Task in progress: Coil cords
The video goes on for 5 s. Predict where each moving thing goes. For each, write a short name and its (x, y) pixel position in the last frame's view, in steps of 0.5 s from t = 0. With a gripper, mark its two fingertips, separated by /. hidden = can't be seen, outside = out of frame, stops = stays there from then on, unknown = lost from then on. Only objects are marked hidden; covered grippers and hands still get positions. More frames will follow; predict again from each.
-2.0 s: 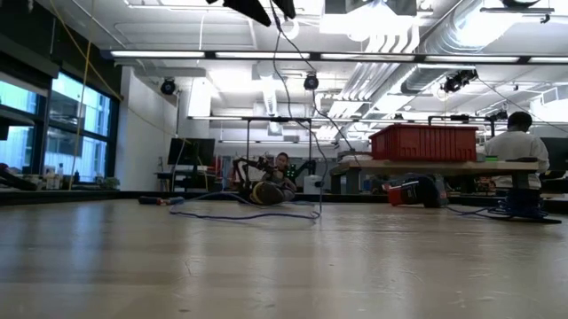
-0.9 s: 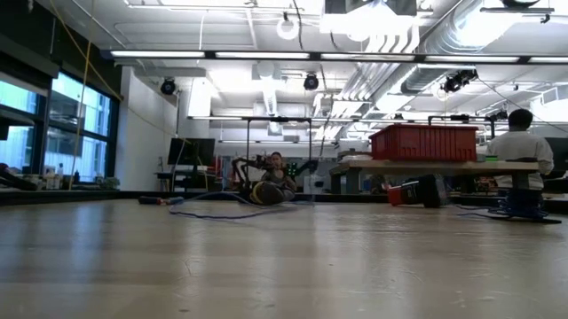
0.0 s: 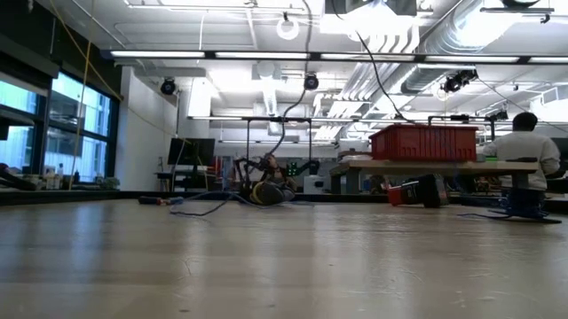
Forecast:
blue cord: (297, 128) (296, 128) (294, 127) (293, 126) (291, 126) (288, 126) (287, 129) (289, 136) (307, 159) (303, 148) (300, 137)

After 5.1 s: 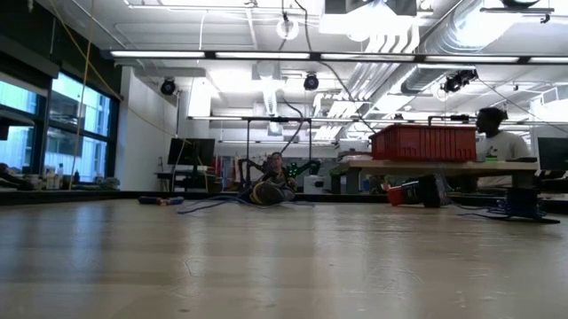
blue cord: (300, 135) (296, 131) (296, 131) (296, 131) (304, 130) (319, 128) (326, 127) stops

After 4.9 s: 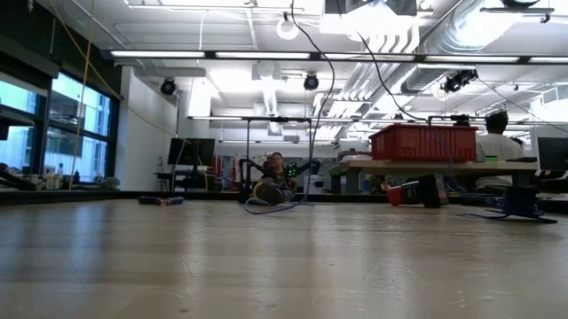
blue cord: (324, 124) (317, 123) (310, 123) (306, 121) (306, 120) (307, 120) (308, 120) (307, 125) (313, 141) (350, 123) (321, 134)

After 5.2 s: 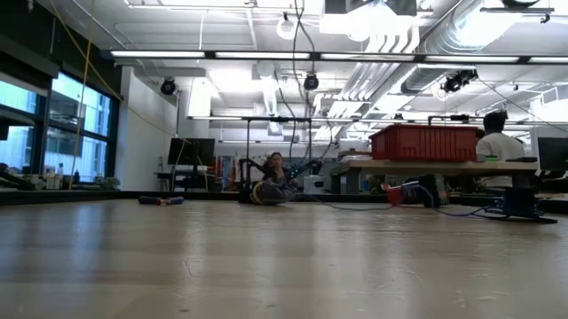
blue cord: (315, 137) (327, 128) (314, 126) (302, 124) (276, 127) (266, 124) (270, 119) (269, 116) stops
robot's right gripper: outside outside outside outside outside outside outside outside outside outside/(309, 0) (325, 32)/(345, 46)

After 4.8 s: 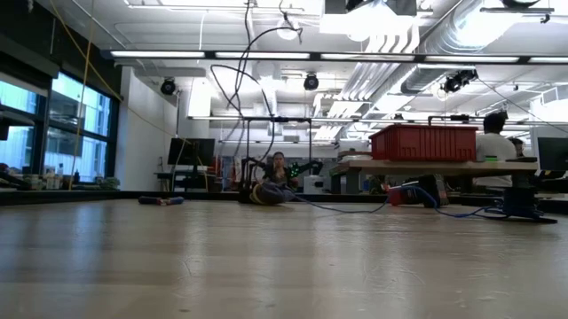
blue cord: (264, 115) (269, 113) (277, 115) (312, 107) (359, 93) (368, 81) (379, 82) (393, 100) (393, 113) (399, 117) (398, 117)
robot's right gripper: outside/(348, 11) (291, 18)/(302, 40) (295, 36)/(297, 39) outside outside outside outside outside outside outside outside

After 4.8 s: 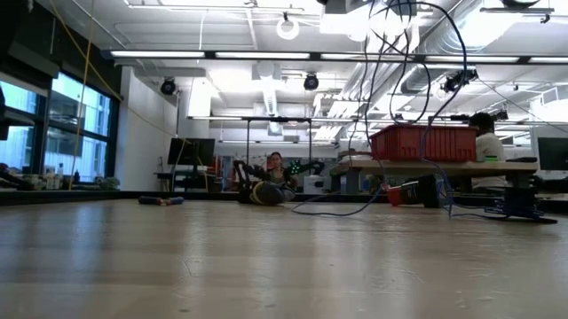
blue cord: (398, 117) (398, 117) (396, 117) (394, 116) (393, 115) (395, 116) (387, 116) (384, 115) (372, 115) (348, 115) (328, 115)
robot's left gripper: outside (383, 3)/(380, 3) (363, 20)/(358, 21) outside outside (390, 3)/(386, 5) (390, 9)/(389, 9) (310, 21)/(310, 21) outside outside outside

